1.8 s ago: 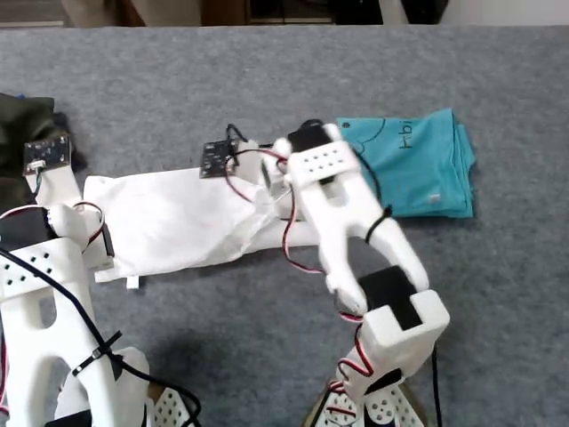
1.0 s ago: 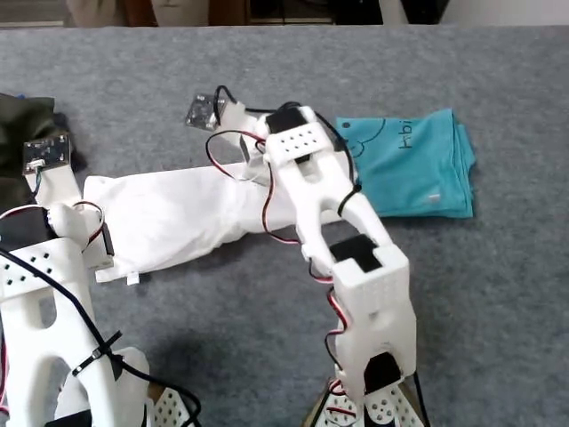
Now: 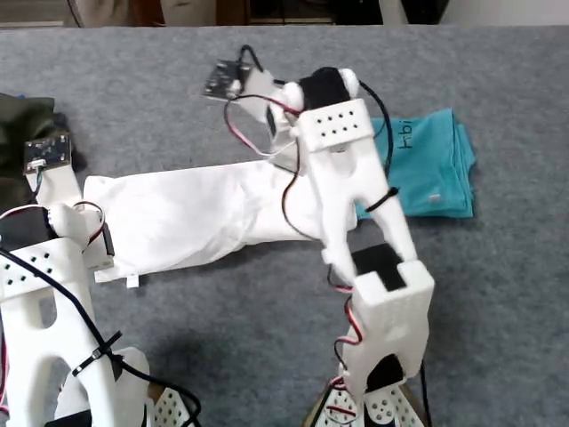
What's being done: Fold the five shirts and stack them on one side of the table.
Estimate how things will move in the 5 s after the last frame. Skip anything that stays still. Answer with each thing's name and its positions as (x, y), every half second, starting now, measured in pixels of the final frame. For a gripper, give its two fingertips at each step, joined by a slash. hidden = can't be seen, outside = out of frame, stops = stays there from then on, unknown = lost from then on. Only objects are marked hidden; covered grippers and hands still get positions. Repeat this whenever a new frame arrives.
white shirt: (214, 213) (214, 213) (214, 213) (214, 213) (214, 213) (214, 213) (214, 214) (214, 214) (200, 214) (183, 214) (218, 211)
left gripper: (108, 253)/(101, 254) (108, 253)/(101, 254) (108, 253)/(101, 254) (108, 253)/(101, 254) (104, 250)/(93, 253) (92, 231)/(66, 241) (96, 231)/(74, 238) (105, 236)/(91, 238) (87, 233)/(79, 234) (62, 204)/(55, 207) (164, 183)/(156, 183)
right gripper: (279, 169)/(293, 158) (296, 188)/(308, 176) (279, 186)/(290, 175) (262, 184)/(273, 173) (260, 174)/(272, 163) (292, 163)/(306, 149) (312, 184)/(326, 169) (327, 212)/(341, 198) (335, 228)/(349, 214) (350, 219)/(365, 205) (392, 217)/(409, 206)

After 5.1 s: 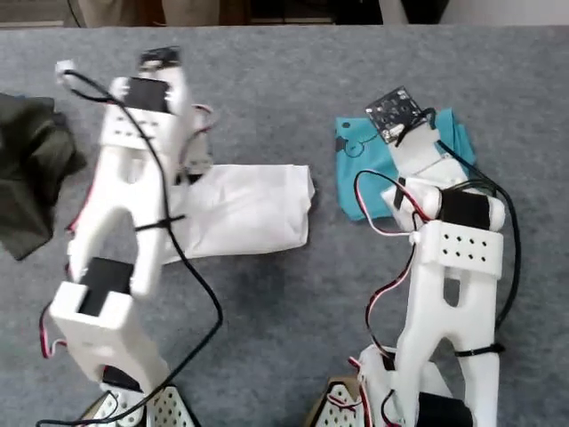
white shirt: (226, 210) (239, 207) (242, 205) (244, 205) (244, 206) (246, 207) stops
left gripper: (188, 180)/(180, 180) (273, 196)/(265, 194) (295, 185)/(286, 183) (230, 171)/(212, 170) (176, 166)/(154, 168) (177, 162)/(164, 165) (183, 160)/(176, 163) (190, 164)/(182, 166) (188, 153)/(178, 155) (166, 138)/(147, 141) (138, 169)/(116, 173)
right gripper: (400, 218)/(418, 207) (403, 218)/(421, 207) (403, 217)/(421, 207) (347, 212)/(365, 202) (296, 217)/(312, 207) (292, 219)/(305, 209) (296, 200)/(307, 190) (297, 172)/(305, 165) (300, 151)/(311, 142) (309, 141)/(324, 128) (303, 167)/(321, 155)

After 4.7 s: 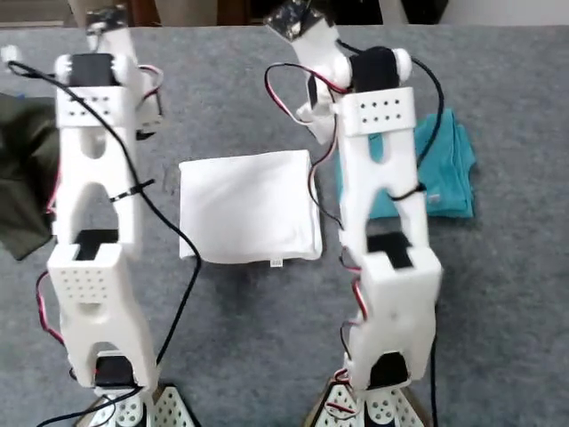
white shirt: (250, 208) (250, 208) (250, 208) (250, 208) (250, 207) (259, 176) (338, 153) (399, 145) (407, 153) (411, 157) (411, 157)
left gripper: (153, 134)/(130, 137) (129, 191)/(106, 197) (104, 248)/(83, 257) (99, 260)/(78, 269) (98, 261)/(77, 270) (98, 262)/(77, 270) (98, 262)/(77, 270) (98, 262)/(78, 271) (98, 264)/(78, 273) (81, 243)/(61, 254) (51, 207)/(31, 222)
right gripper: (313, 139)/(329, 125) (297, 186)/(316, 176) (281, 233)/(303, 227) (271, 237)/(290, 234) (272, 229)/(282, 227) (293, 190)/(301, 187) (371, 169)/(379, 168) (426, 166)/(435, 163) (430, 177)/(440, 171) (424, 182)/(436, 173) (412, 182)/(426, 170)

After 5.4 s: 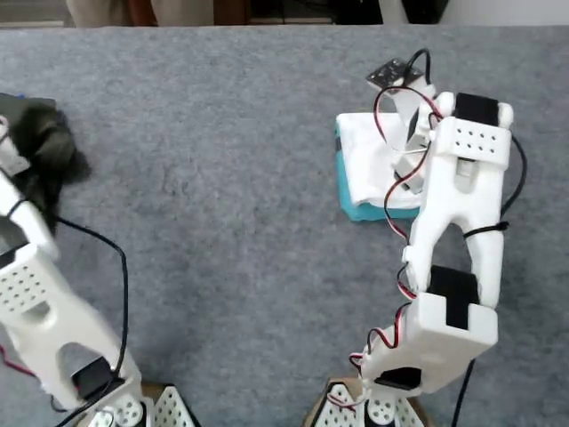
dark olive shirt: (33, 167) (87, 186) (142, 204) (186, 221) (195, 224) (191, 222) stops
left gripper: (32, 174)/(20, 185) (95, 181)/(84, 187) (158, 187)/(147, 189) (211, 200)/(199, 198) (210, 217)/(190, 215) (190, 275)/(160, 272) (214, 290)/(187, 282) (210, 273)/(184, 265) (174, 248)/(148, 246) (121, 241)/(98, 245) (99, 236)/(76, 246)
right gripper: (405, 184)/(419, 171) (406, 184)/(421, 170) (408, 184)/(423, 170) (403, 187)/(418, 172) (358, 212)/(373, 196) (304, 271)/(317, 253) (297, 271)/(310, 252) (277, 282)/(290, 261) (259, 297)/(271, 276) (260, 299)/(268, 286) (273, 281)/(278, 273)

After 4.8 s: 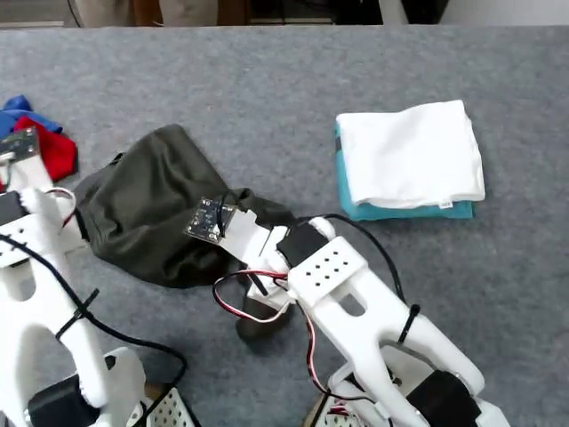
dark olive shirt: (191, 222) (193, 216) (193, 210) (193, 210) (192, 205) (191, 198) (192, 197) (197, 222) (203, 246) (240, 271) (204, 271)
left gripper: (90, 238)/(68, 247) (114, 231)/(87, 244) (213, 267)/(188, 265) (220, 271)/(201, 270) (208, 249)/(197, 247) (164, 223)/(156, 224) (102, 206)/(93, 208) (53, 228)/(46, 231) (5, 251)/(0, 254) (0, 286)/(0, 292) (8, 269)/(0, 273)
right gripper: (263, 296)/(269, 288) (287, 257)/(293, 250) (308, 222)/(314, 215) (310, 222)/(317, 215) (310, 222)/(317, 215) (313, 209)/(319, 202) (319, 190)/(325, 183) (336, 184)/(343, 176) (352, 179)/(361, 170) (400, 185)/(409, 174) (325, 191)/(333, 183)

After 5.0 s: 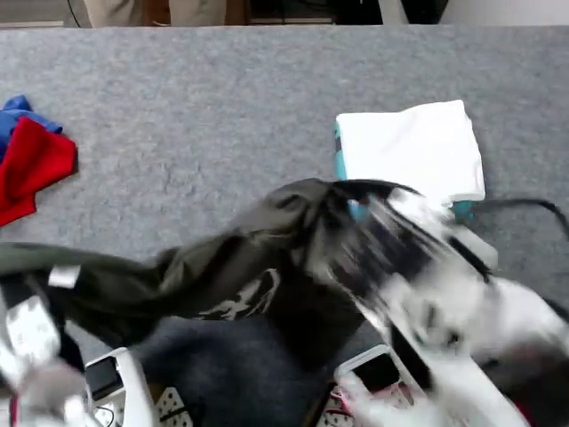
dark olive shirt: (204, 271) (213, 263) (215, 261) (215, 260) (213, 259) (209, 256) (203, 250) (227, 269) (274, 327) (218, 311) (182, 292)
left gripper: (8, 269)/(0, 273) (92, 227)/(84, 230) (101, 214)/(92, 216) (104, 204)/(95, 205) (101, 200)/(92, 202) (88, 203)/(79, 205) (59, 207)/(50, 210) (27, 252)/(22, 257) (0, 352)/(0, 359) (4, 307)/(0, 313) (38, 213)/(27, 218)
right gripper: (325, 191)/(333, 183) (276, 240)/(285, 230) (295, 231)/(309, 217) (301, 249)/(316, 232) (289, 266)/(301, 251) (293, 238)/(301, 230) (311, 233)/(319, 225) (380, 251)/(391, 241) (485, 292)/(503, 279) (344, 238)/(357, 229) (266, 258)/(276, 248)

